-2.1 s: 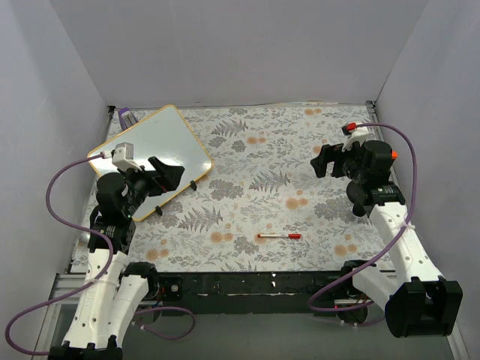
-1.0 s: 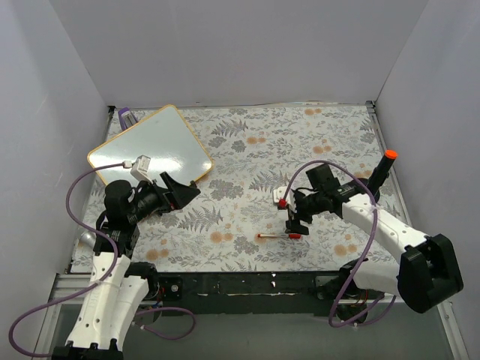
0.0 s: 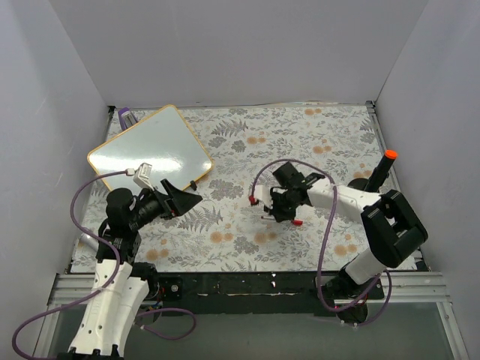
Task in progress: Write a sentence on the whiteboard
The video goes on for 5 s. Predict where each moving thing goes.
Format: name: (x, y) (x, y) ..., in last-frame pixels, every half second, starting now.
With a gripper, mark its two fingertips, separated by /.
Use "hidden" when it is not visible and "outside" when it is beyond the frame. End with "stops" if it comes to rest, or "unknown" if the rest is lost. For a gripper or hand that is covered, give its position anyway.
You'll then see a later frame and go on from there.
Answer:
white marker pen: (281, 220) (269, 182) (269, 182) (266, 183) (261, 191) (260, 212) (264, 220) (268, 221) (272, 221) (275, 214) (276, 213)
red marker cap: (297, 223) (277, 197) (274, 198) (269, 199) (254, 207) (249, 226) (252, 231) (254, 232) (256, 232) (262, 219) (262, 218)
robot's left gripper: (188, 200)/(201, 196) (232, 213)/(244, 210) (263, 205)/(276, 201) (275, 202)/(278, 201) (256, 212)/(259, 213) (248, 234)/(249, 236) (251, 238)/(252, 240) (253, 236)/(254, 239) (245, 219)/(257, 241) (244, 212)/(253, 233) (264, 219)/(270, 236)
robot's right gripper: (277, 219)/(277, 219) (267, 178)/(267, 178) (268, 180)/(268, 180) (267, 179)/(267, 179) (274, 194)/(279, 180) (273, 227)/(267, 209) (270, 227)/(264, 212) (265, 227)/(263, 222) (266, 226)/(265, 225) (276, 215)/(276, 214) (277, 214)/(277, 212)

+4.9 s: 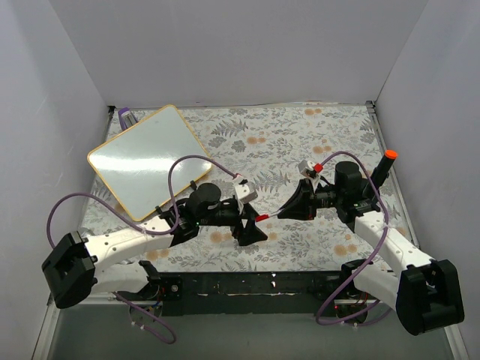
white marker pen: (275, 213) (277, 214) (279, 216) (278, 219) (276, 220) (273, 220) (273, 218) (276, 218) (278, 220) (279, 217) (280, 205)
red marker cap: (262, 218) (263, 220) (264, 222) (262, 224) (260, 225) (257, 224) (257, 221) (259, 223) (262, 224) (260, 224) (237, 226)
robot's left gripper: (261, 219)/(268, 238) (267, 226)/(269, 232) (269, 224)/(270, 228) (266, 226)/(267, 230) (263, 227)/(264, 230) (259, 226)/(260, 229) (261, 223)/(262, 227) (263, 226)/(264, 229) (266, 226)/(267, 230) (265, 224)/(266, 228) (241, 229)/(242, 233)
robot's right gripper: (277, 213)/(277, 212) (277, 215)/(277, 213) (277, 217)/(277, 216) (276, 221)/(275, 219) (274, 223)/(273, 221) (272, 224)/(271, 222) (273, 230)/(271, 221) (276, 227)/(272, 217) (274, 222)/(273, 219) (276, 219)/(275, 217) (280, 203)/(280, 202)

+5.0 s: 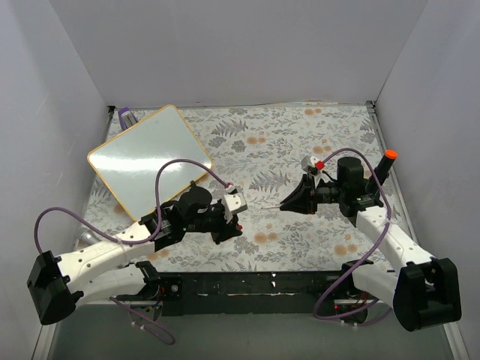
yellow-framed whiteboard: (151, 162) (151, 162) (151, 162) (151, 162) (151, 162) (151, 162) (151, 162) (151, 162) (151, 161) (153, 159) (156, 153)
white marker pen: (278, 206) (303, 184) (309, 182) (309, 182) (304, 186) (300, 190) (298, 192) stops
red marker cap: (237, 226) hidden hidden (299, 205) stops
robot's left gripper: (240, 229)/(242, 233) (254, 234)/(257, 236) (279, 204)/(287, 205) (268, 200)/(287, 203) (197, 164)/(222, 164) (129, 165)/(154, 152) (99, 185)/(124, 167) (106, 190)/(128, 173) (117, 192)/(136, 178) (127, 182)/(142, 175) (141, 169)/(142, 169)
robot's right gripper: (280, 206)/(280, 204) (299, 183)/(300, 182) (305, 181)/(306, 180) (307, 180)/(309, 179) (302, 186)/(303, 185) (300, 189)/(301, 188) (297, 192)/(298, 190) stops

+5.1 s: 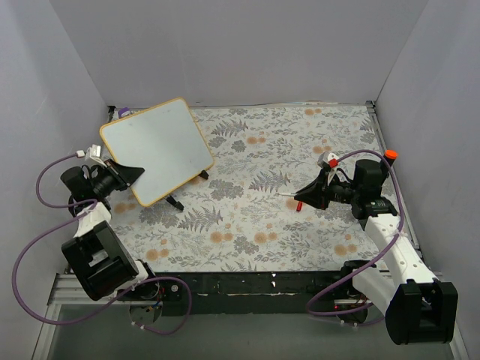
yellow-framed whiteboard: (157, 151) (159, 141) (199, 137) (222, 166) (229, 175) (237, 184) (248, 189) (247, 190) (248, 185) (254, 179) (254, 177)
robot's left gripper: (141, 169)/(142, 169) (142, 156)/(143, 156) (183, 154)/(185, 154) (200, 182)/(201, 182) (207, 192)/(208, 192) (214, 197)/(215, 197) (224, 202)/(225, 202) (222, 204)/(223, 204) (221, 199)/(223, 200) (224, 194)/(226, 195) (226, 190)/(228, 191)

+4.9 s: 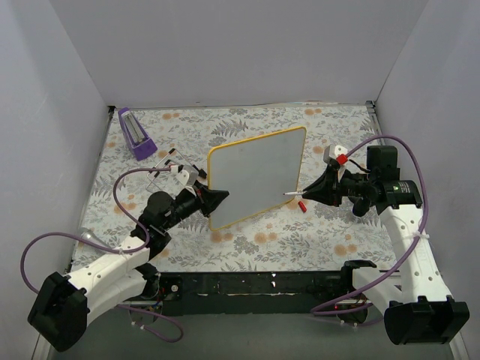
yellow-framed whiteboard: (256, 176) (250, 181) (243, 186) (237, 191) (237, 193) stops
white marker pen: (301, 193) (301, 194) (291, 191) (281, 188) (277, 187) (274, 187) (271, 188) (269, 190) (262, 192) (258, 192) (254, 190)
robot's left gripper: (227, 190)/(228, 191) (223, 195)/(224, 196) (215, 204)/(216, 205) stops
robot's right gripper: (302, 193)/(302, 191) (302, 194)/(302, 192) (292, 192)/(293, 190) (281, 189)/(281, 186) (275, 187)/(275, 185) (273, 187)/(273, 185) (271, 187)/(271, 185) (268, 191)/(268, 189) (261, 194)/(261, 191) (256, 194)/(255, 192) (252, 191)/(252, 188)

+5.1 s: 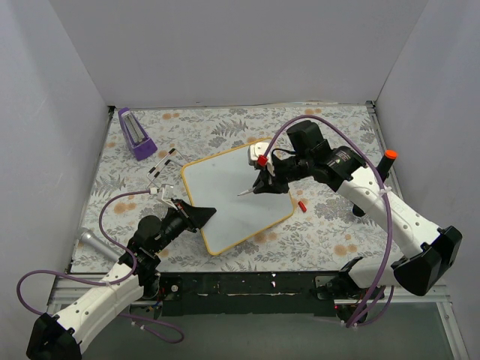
white marker pen: (253, 189) (252, 186) (251, 184) (249, 184) (247, 183) stops
robot's right gripper: (252, 190)/(252, 188) (250, 188)/(250, 185) (249, 186)/(249, 183) (248, 185)/(248, 183) (245, 184)/(245, 182) (244, 185)/(244, 183) stops

